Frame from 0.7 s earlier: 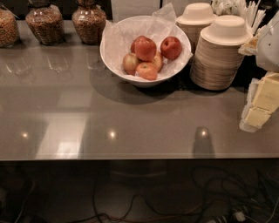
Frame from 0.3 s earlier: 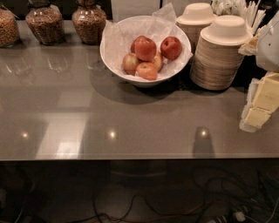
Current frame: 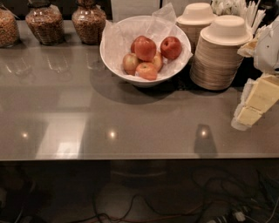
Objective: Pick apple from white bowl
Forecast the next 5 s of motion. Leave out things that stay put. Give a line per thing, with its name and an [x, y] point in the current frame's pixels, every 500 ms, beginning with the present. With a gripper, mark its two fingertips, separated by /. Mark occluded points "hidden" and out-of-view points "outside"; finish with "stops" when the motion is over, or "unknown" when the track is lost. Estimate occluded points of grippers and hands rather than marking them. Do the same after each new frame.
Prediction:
robot gripper with yellow fingers: [238, 126]/[238, 52] [212, 113]/[229, 50] [192, 99]/[214, 42] [173, 84]/[195, 32] [155, 69]/[176, 23] [146, 67]/[166, 26] [137, 64]/[156, 29] [135, 66]/[154, 31] [135, 67]/[153, 34] [135, 64]/[151, 37] [138, 60]/[150, 40]

